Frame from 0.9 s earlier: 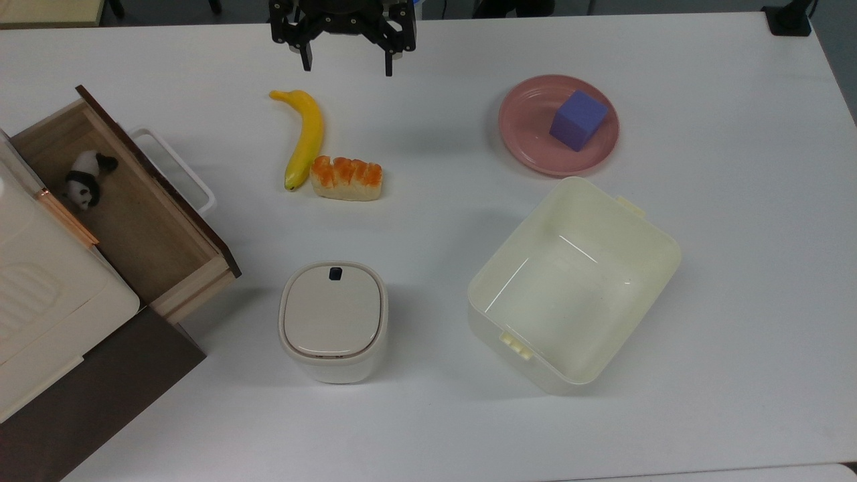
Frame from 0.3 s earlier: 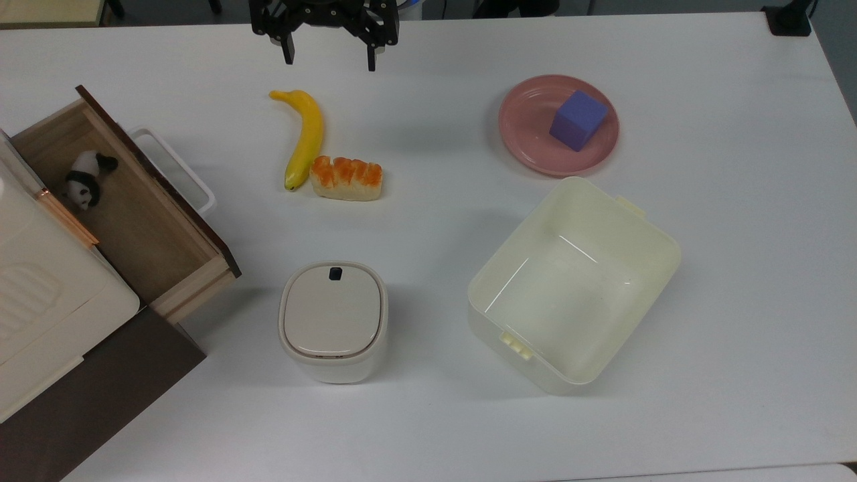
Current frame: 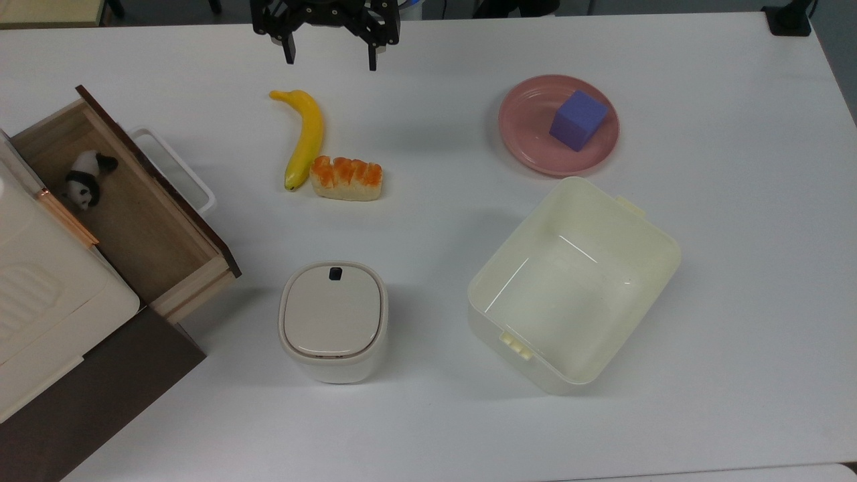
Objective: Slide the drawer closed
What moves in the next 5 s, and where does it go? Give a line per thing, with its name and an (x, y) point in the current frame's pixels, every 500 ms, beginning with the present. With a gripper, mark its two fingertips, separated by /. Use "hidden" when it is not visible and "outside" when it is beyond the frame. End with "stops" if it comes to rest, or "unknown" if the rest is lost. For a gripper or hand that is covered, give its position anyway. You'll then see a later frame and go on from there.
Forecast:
wooden drawer with white handle: (123, 206) (123, 206) (123, 206) (123, 206) (123, 206) (121, 207) (103, 216) (68, 240) (56, 249) stops
toy panda: (87, 178) (87, 178) (87, 178) (87, 178) (87, 178) (85, 179) (65, 190) hidden hidden hidden hidden
gripper: (295, 58)/(371, 64) (299, 63)/(369, 64) (335, 72)/(345, 72) (337, 75)/(338, 75) (287, 123)/(288, 123) (239, 184)/(240, 184) (182, 190)/(182, 190) (128, 210)/(129, 210) (119, 217)/(119, 217) (223, 227)/(224, 228) (328, 152)/(331, 153)

